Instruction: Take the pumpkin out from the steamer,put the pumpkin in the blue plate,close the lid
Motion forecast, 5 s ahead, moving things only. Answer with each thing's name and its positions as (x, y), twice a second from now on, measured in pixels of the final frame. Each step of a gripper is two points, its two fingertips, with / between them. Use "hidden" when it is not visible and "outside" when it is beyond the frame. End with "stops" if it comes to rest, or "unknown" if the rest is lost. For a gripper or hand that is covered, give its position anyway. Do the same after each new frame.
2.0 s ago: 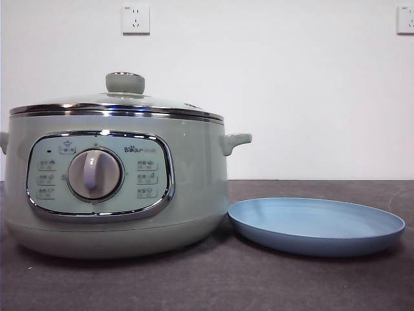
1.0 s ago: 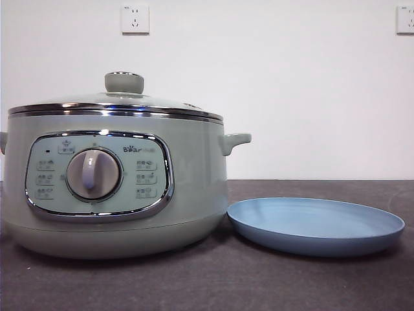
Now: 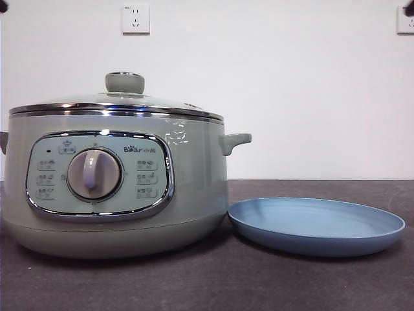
glass steamer lid with knob: (117, 100) (117, 100) (117, 100) (117, 100) (117, 100) (117, 100) (115, 94) (102, 51) hidden hidden hidden
left gripper: (6, 8)/(3, 11) outside outside (75, 37)/(62, 40) (134, 79)/(96, 83) (148, 90)/(114, 92) (146, 82)/(114, 84) (129, 27)/(96, 30) outside outside outside
right gripper: (404, 10)/(407, 14) (383, 12)/(385, 15) (394, 34)/(397, 38) (400, 43)/(403, 47) (403, 47)/(406, 50) (404, 48)/(407, 52) (404, 49)/(406, 53) (389, 48)/(392, 52) (315, 36)/(318, 38) (200, 59)/(219, 62) (84, 124)/(144, 125)

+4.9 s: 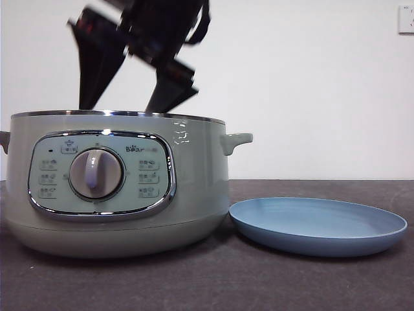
glass steamer lid with knob: hidden hidden hidden hidden hidden hidden hidden (80, 27) (109, 72) (118, 95) (121, 99)
small orange pumpkin: hidden hidden (203, 47) (327, 22) (333, 116) (322, 193) (330, 208) stops
left gripper: outside outside outside outside outside outside outside outside (138, 54)/(102, 54) (149, 85)/(116, 87) (151, 84)/(116, 86)
right gripper: (83, 117)/(144, 119) (91, 174)/(145, 167) (170, 46)/(229, 52) (287, 25)/(359, 18) (293, 125)/(364, 112) (284, 203)/(347, 190) (288, 217)/(356, 203) (287, 146)/(349, 147) (316, 41)/(379, 53) (332, 17)/(395, 29) (332, 17)/(395, 29)

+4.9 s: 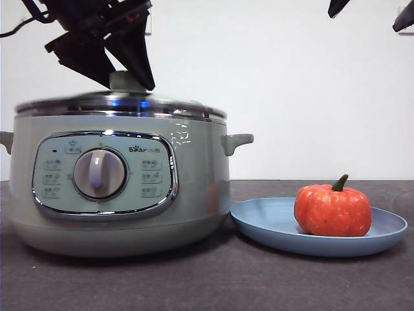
left gripper: (152, 89)/(119, 91) (148, 71)/(109, 75) (144, 56)/(101, 62) outside outside outside outside outside outside outside outside
right gripper: (332, 17)/(395, 29) (332, 17)/(395, 30) (343, 14)/(398, 25) (390, 6)/(407, 12) (409, 16)/(411, 22) (410, 18)/(411, 24) (410, 20)/(412, 25) (409, 20)/(412, 26) (410, 20)/(412, 26) (411, 23)/(413, 28) outside

